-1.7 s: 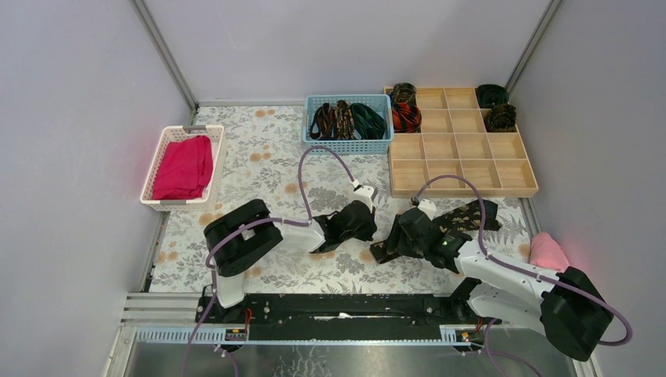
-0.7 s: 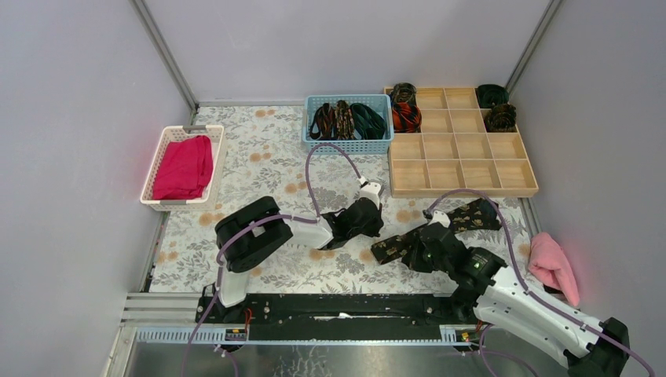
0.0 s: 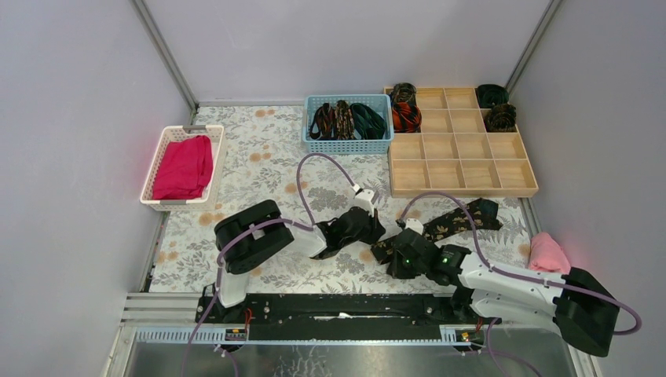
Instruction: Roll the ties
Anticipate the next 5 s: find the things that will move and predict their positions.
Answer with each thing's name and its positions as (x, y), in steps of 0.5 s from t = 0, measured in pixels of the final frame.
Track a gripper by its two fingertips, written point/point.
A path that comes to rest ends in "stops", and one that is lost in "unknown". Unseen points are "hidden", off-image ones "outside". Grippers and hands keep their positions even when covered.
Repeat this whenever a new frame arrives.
dark floral patterned tie: (443, 227) (443, 227) (443, 227) (443, 227) (443, 227) (442, 228) (441, 228) (439, 228) (434, 227) (415, 223) (403, 223)
robot's left gripper: (384, 229)/(384, 229) (383, 237)/(383, 237) (376, 222)/(376, 222) (355, 212)/(355, 212) (341, 226)/(341, 226) (308, 211)/(308, 211) (301, 218)/(301, 218) (301, 219)/(301, 219) (302, 220)/(302, 220) (290, 209)/(290, 209) (301, 205)/(301, 205)
robot's right gripper: (388, 271)/(388, 271) (379, 259)/(379, 259) (387, 261)/(387, 261) (394, 244)/(394, 244) (387, 238)/(392, 236) (370, 249)/(384, 240) (369, 253)/(385, 240) (381, 243)/(398, 233) (390, 238)/(396, 235) (338, 231)/(345, 229) (327, 229)/(333, 229)

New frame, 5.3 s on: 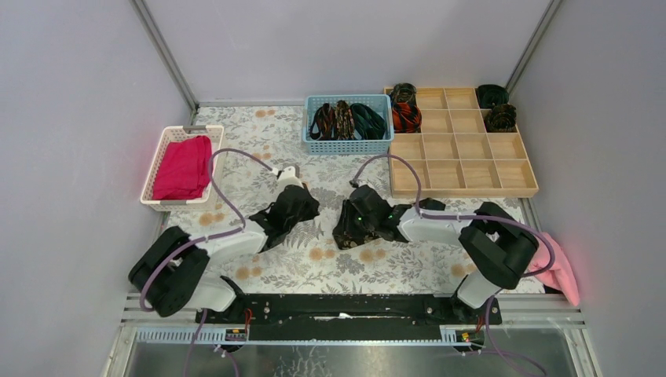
dark floral patterned tie: (396, 223) (396, 223) (396, 223) (400, 223) (404, 223) (409, 223) stops
robot's left gripper: (318, 201)/(318, 201) (342, 199)/(342, 199) (346, 200)/(346, 200) (350, 209)/(350, 209) (355, 209)/(355, 209) (360, 210)/(360, 210) (364, 207)/(364, 207) (366, 206)/(366, 206) (369, 208)/(369, 208) (370, 209)/(370, 209) (358, 196)/(358, 196)
robot's right gripper: (335, 232)/(341, 232) (347, 232)/(351, 234) (348, 233)/(351, 235) (354, 230)/(364, 234) (358, 230)/(375, 234) (372, 228)/(392, 230) (399, 224)/(402, 225) (400, 252)/(400, 252) (386, 255)/(386, 255) (373, 243)/(373, 243) (392, 250)/(392, 250)

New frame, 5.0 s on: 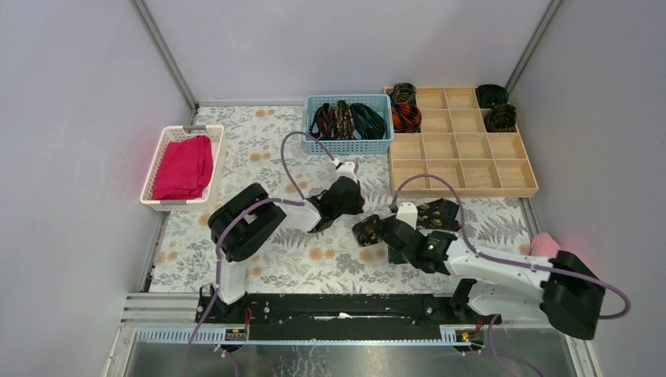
dark floral patterned tie: (410, 221) (410, 221) (408, 221) (408, 221) (406, 221) (401, 222) (394, 223) (379, 227) (375, 231) (379, 232) (386, 232)
robot's left gripper: (361, 198)/(361, 198) (327, 168)/(327, 168) (303, 188)/(303, 188) (299, 190)/(299, 190) (299, 191)/(299, 191) (301, 191)/(301, 191) (303, 193)/(303, 193) (304, 194)/(304, 194) (314, 196)/(314, 196) (339, 205)/(339, 205) (345, 212)/(345, 212)
robot's right gripper: (391, 251)/(391, 251) (370, 231)/(400, 223) (351, 228)/(375, 215) (345, 241)/(367, 226) (361, 234)/(382, 222) (370, 223)/(384, 219) (357, 224)/(366, 222) (333, 231)/(341, 231) (336, 235)/(343, 236) (346, 234)/(353, 237) (353, 231)/(366, 236)

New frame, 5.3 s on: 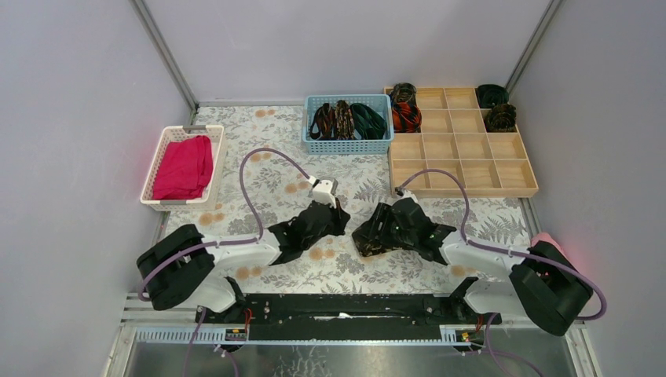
dark floral patterned tie: (391, 233) (395, 236) (397, 236) (398, 236) (397, 236) (394, 233) (381, 226) (379, 225) stops
robot's left gripper: (350, 215)/(350, 215) (359, 212)/(359, 212) (370, 211)/(370, 211) (367, 207)/(367, 207) (380, 208)/(380, 208) (386, 216)/(386, 216) (364, 202)/(364, 202) (341, 178)/(341, 178) (292, 179)/(293, 179) (282, 185)/(283, 185) (283, 185)/(284, 185)
robot's right gripper: (360, 231)/(374, 235) (371, 235)/(389, 241) (378, 237)/(398, 242) (391, 236)/(401, 238) (399, 260)/(401, 261) (383, 249)/(384, 249) (366, 240)/(368, 240) (383, 239)/(396, 238) (350, 237)/(370, 225) (339, 238)/(359, 222) (353, 231)/(374, 218)

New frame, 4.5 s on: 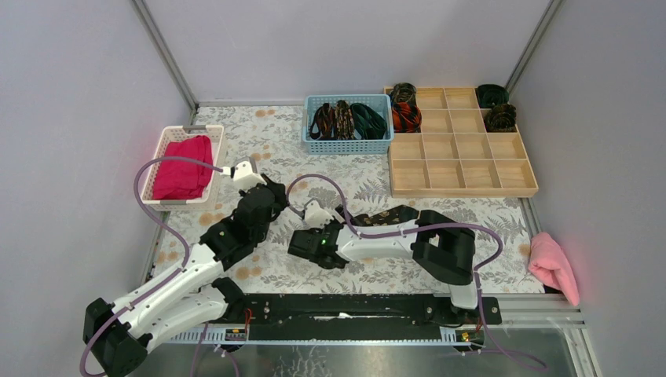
dark floral patterned tie: (377, 223) (375, 225) (371, 229) (367, 232) (363, 236) (364, 240) (373, 244) (362, 240) (348, 239) (348, 239) (357, 237)
robot's left gripper: (282, 185)/(283, 185) (283, 185)/(284, 185) (285, 185)/(286, 185) (289, 186)/(290, 185) (299, 186)/(299, 186) (321, 191)/(321, 191) (341, 201)/(341, 201) (333, 194)/(333, 194) (314, 190)/(314, 190) (320, 195)/(320, 195) (331, 219)/(331, 219)
robot's right gripper: (339, 237)/(359, 221) (354, 231)/(374, 219) (355, 229)/(371, 222) (336, 231)/(352, 227) (334, 235)/(348, 235) (342, 237)/(355, 240) (349, 237)/(364, 241) (343, 236)/(352, 238) (327, 231)/(334, 234) (326, 233)/(336, 237) (333, 231)/(346, 233)

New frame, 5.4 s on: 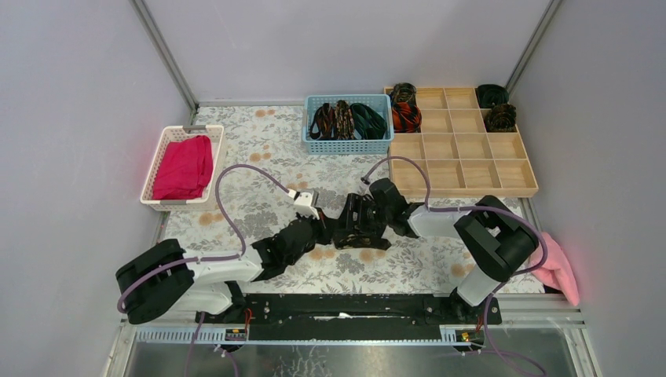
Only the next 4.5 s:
dark floral patterned tie: (359, 236) (370, 236) (375, 235) (376, 234) (378, 232) stops
robot's left gripper: (339, 221)/(339, 221) (343, 221)/(343, 221) (349, 218)/(349, 218) (355, 210)/(355, 210) (361, 200)/(361, 200) (356, 196)/(356, 196) (370, 195)/(370, 195) (374, 195)/(374, 195) (378, 197)/(378, 197) (382, 199)/(382, 199)
robot's right gripper: (333, 228)/(349, 232) (341, 228)/(361, 230) (349, 225)/(372, 226) (361, 225)/(386, 225) (373, 223)/(400, 224) (377, 224)/(404, 223) (379, 223)/(406, 222) (393, 244)/(401, 244) (389, 255)/(392, 255) (394, 242)/(396, 243)

